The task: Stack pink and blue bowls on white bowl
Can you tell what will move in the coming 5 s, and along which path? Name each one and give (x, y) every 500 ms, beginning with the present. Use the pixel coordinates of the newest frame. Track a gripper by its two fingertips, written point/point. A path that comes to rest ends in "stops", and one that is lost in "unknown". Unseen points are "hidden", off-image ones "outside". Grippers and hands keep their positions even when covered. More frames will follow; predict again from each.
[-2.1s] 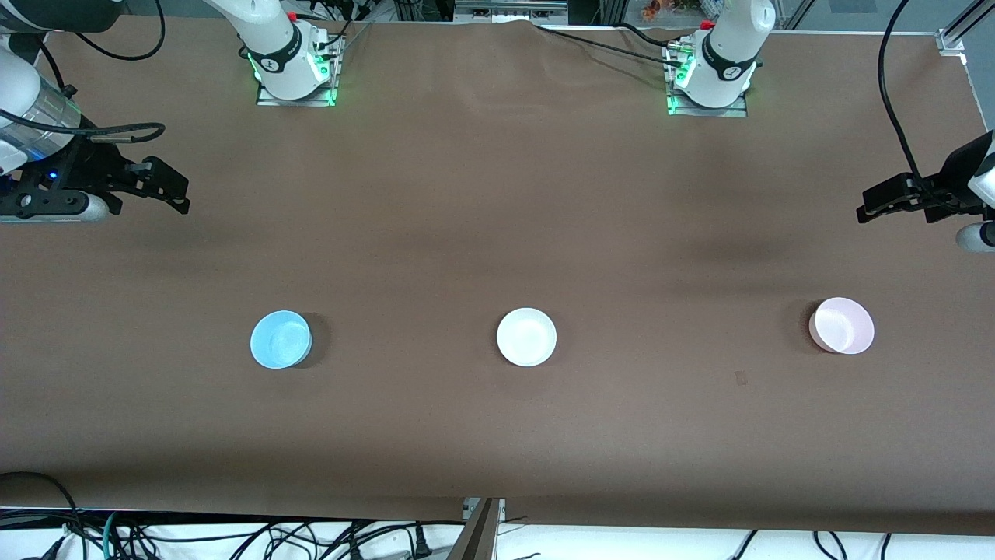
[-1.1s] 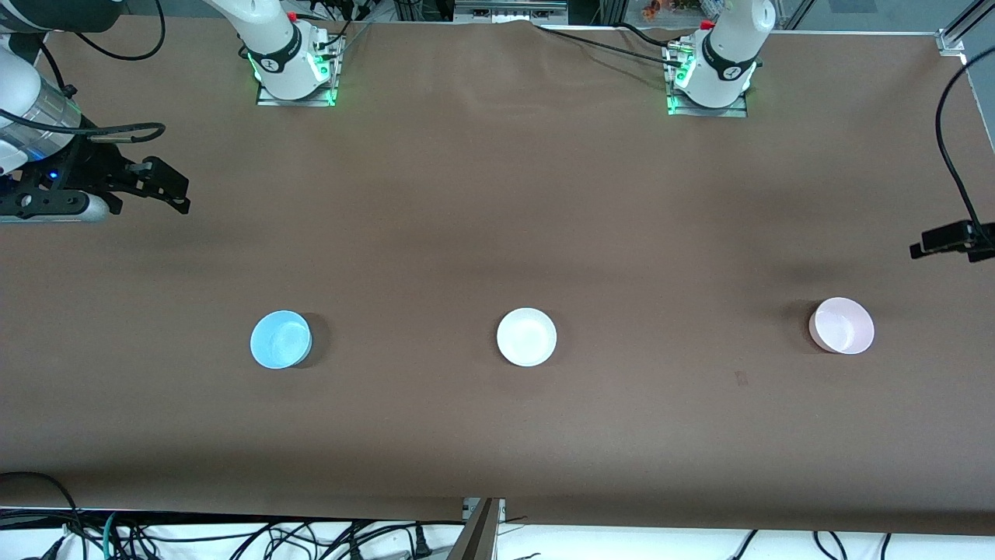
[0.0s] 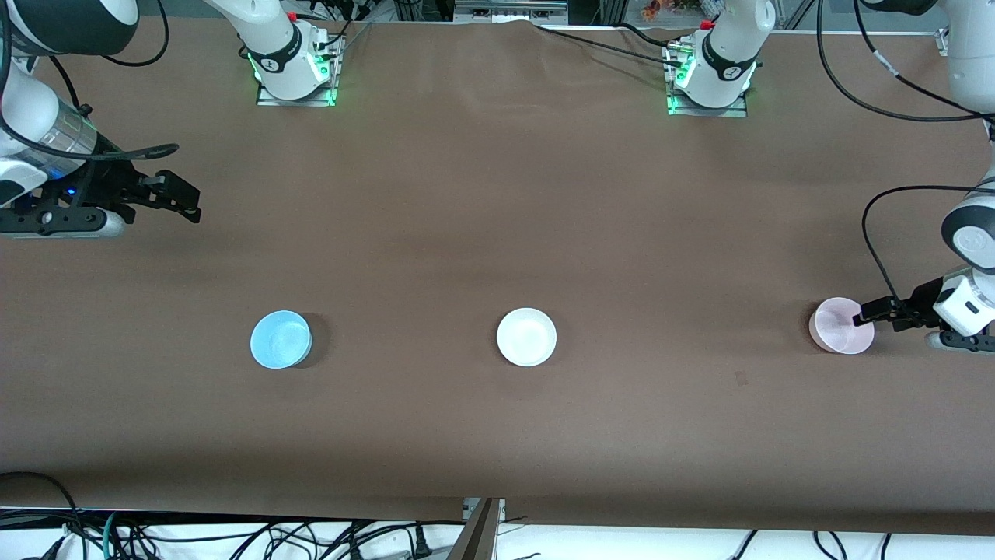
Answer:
pink bowl: (841, 325) (841, 325) (831, 325) (800, 327) (692, 331) (587, 324) (544, 327) (527, 335) stops
robot's left gripper: (857, 323)/(894, 327) (855, 325)/(880, 328) (859, 329)/(860, 329) (843, 334)/(844, 335) (714, 334)/(715, 334) (606, 322)/(608, 322) (562, 326)/(563, 326) (554, 335)/(555, 335) stops
robot's right gripper: (135, 219)/(195, 218) (149, 229)/(208, 228) (156, 237)/(213, 235) (163, 243)/(219, 241) (182, 260)/(235, 258) (201, 303)/(250, 301) (218, 350)/(261, 347) (238, 351)/(265, 349) (254, 351)/(257, 351) (252, 349)/(253, 349) (242, 329)/(243, 329)

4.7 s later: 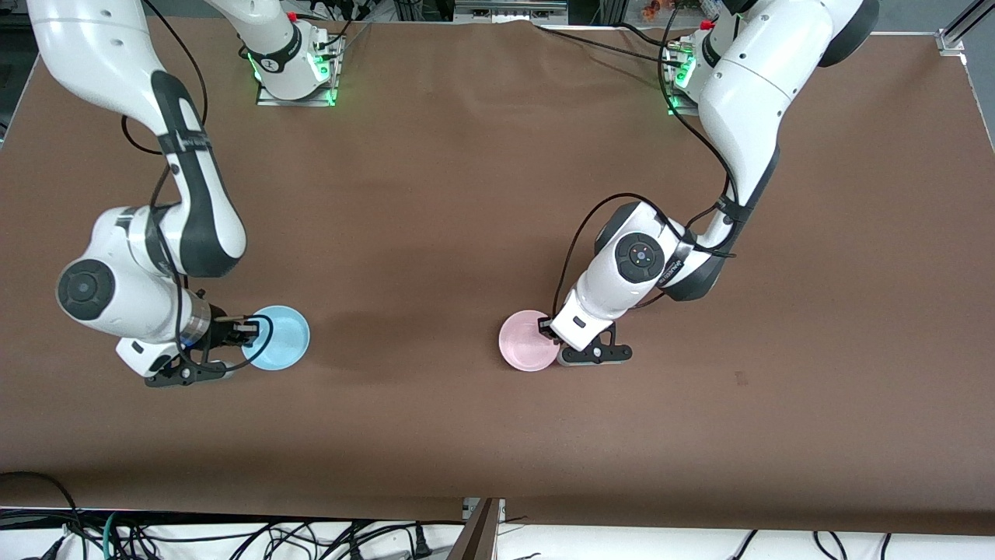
blue bowl: (275, 338) (264, 315) (295, 311) (318, 308) (348, 308) (437, 318) (513, 333) (529, 343) stops
robot's left gripper: (555, 339)/(556, 339) (554, 339)/(555, 339) (556, 340)/(557, 340) (550, 340)/(564, 339) (589, 340)/(633, 333) (756, 299)/(812, 294) (852, 247)/(914, 240) stops
robot's right gripper: (247, 343)/(248, 343) (235, 321)/(237, 321) (263, 316)/(265, 316) (286, 311)/(287, 311) (316, 307)/(317, 307) (412, 318)/(414, 319) (494, 330)/(496, 330) stops

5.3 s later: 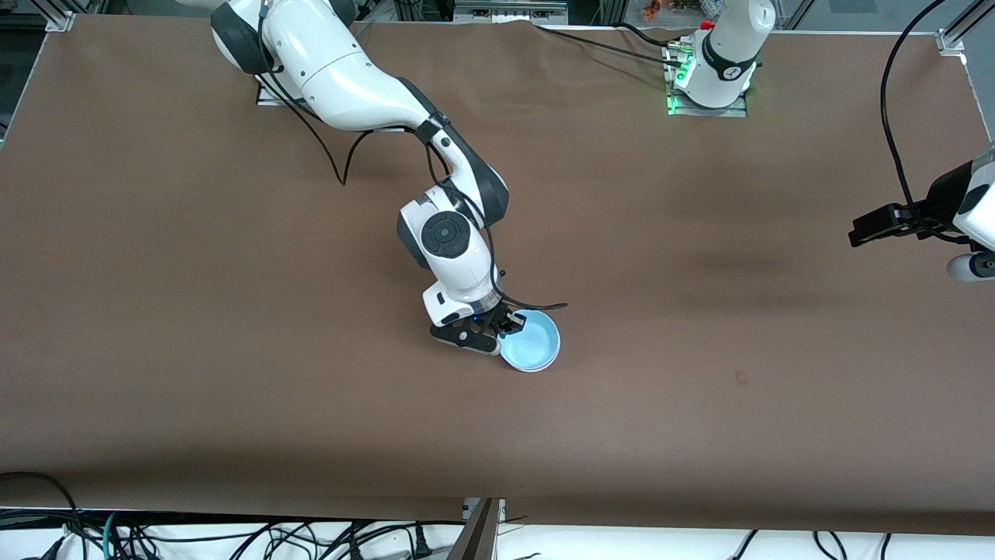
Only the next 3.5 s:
robot's right gripper: (501, 333)/(502, 333) (502, 333)/(503, 333) (498, 332)/(509, 335) (471, 332)/(511, 343) (322, 325)/(372, 333) (193, 239)/(247, 242) (154, 187)/(211, 188) (155, 182)/(214, 182)

